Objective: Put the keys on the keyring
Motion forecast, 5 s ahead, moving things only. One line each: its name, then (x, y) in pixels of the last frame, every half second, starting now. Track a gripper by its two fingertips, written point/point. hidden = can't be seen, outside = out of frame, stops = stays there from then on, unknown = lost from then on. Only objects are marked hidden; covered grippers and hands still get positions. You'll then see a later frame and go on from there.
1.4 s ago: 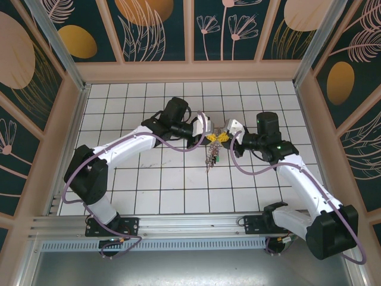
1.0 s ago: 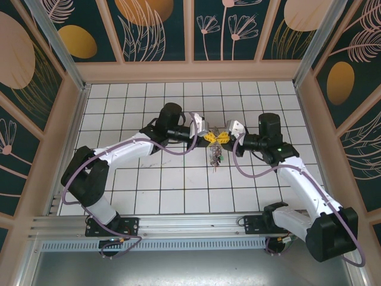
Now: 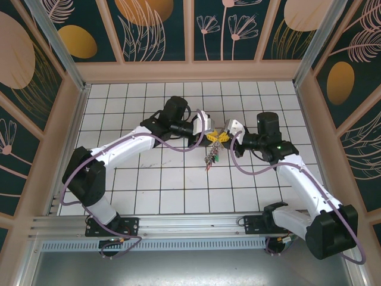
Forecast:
robot's right gripper: (219, 139)/(219, 139) (218, 140)/(218, 139) (219, 140)/(219, 138) (219, 138)/(219, 138) (220, 139)/(220, 139) (219, 140)/(219, 140) (219, 144)/(220, 141) (219, 142)/(221, 137) (218, 144)/(221, 138) (218, 148)/(221, 141) (228, 140)/(232, 134)

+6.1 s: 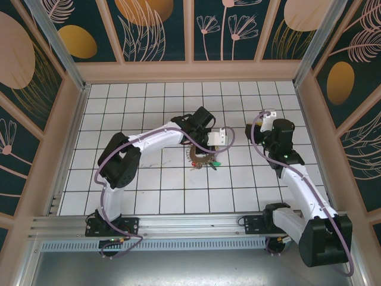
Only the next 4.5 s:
key with pale lilac tag: (215, 156) (228, 164) stops
robot's left gripper: (215, 149)/(215, 149) (219, 154)/(219, 157) (191, 119)/(199, 131) (123, 112)/(146, 114) (112, 123)/(134, 122) (111, 125)/(133, 125) (110, 129)/(132, 132) (108, 134)/(129, 135) (104, 128)/(125, 127) (103, 129)/(124, 128)
robot's right gripper: (248, 124)/(255, 124) (251, 126)/(258, 126) (260, 125)/(275, 127) (267, 131)/(281, 134) (262, 130)/(275, 131) (257, 127)/(277, 130) stops

